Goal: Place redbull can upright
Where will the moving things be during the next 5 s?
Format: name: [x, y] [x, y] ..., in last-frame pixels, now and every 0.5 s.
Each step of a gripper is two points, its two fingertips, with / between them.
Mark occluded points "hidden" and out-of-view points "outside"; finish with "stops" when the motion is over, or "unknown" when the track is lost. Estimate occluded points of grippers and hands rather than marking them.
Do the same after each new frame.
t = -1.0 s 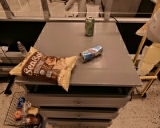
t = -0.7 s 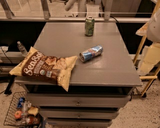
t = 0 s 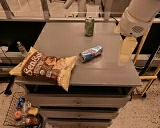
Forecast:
blue and silver Red Bull can: [91, 54] [91, 54] [91, 54] [91, 54] [91, 54] [91, 54] [92, 54] [94, 52] [98, 45] [102, 38] [106, 37]
robot gripper with yellow fingers: [121, 65]/[114, 32] [122, 66]/[114, 33] [117, 65]/[105, 34] [110, 64]/[93, 35] [103, 66]/[84, 41] [96, 68]/[81, 45] [92, 66]/[83, 50] [91, 60]/[87, 50] [94, 53]/[90, 42] [96, 45]/[93, 34] [98, 40]/[94, 32]

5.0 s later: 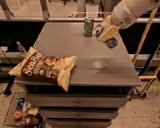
blue and silver Red Bull can: [106, 37] [103, 39] [100, 40] [99, 42] [97, 44] [95, 47] [95, 48] [94, 49] stops
robot gripper with yellow fingers: [98, 40]/[94, 32] [95, 40]/[93, 32] [93, 39]/[93, 32] [93, 41]/[94, 34] [91, 43]/[94, 37] [90, 45]/[93, 38] [90, 46]/[92, 40] [89, 47]/[91, 40] [88, 47]/[91, 40] [88, 53]/[96, 36] [91, 54]/[100, 33]

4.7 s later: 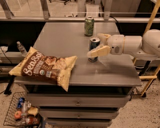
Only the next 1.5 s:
robot gripper with yellow fingers: [88, 55]/[98, 35] [92, 53]/[101, 32] [96, 51]/[105, 28] [99, 50]/[108, 26]

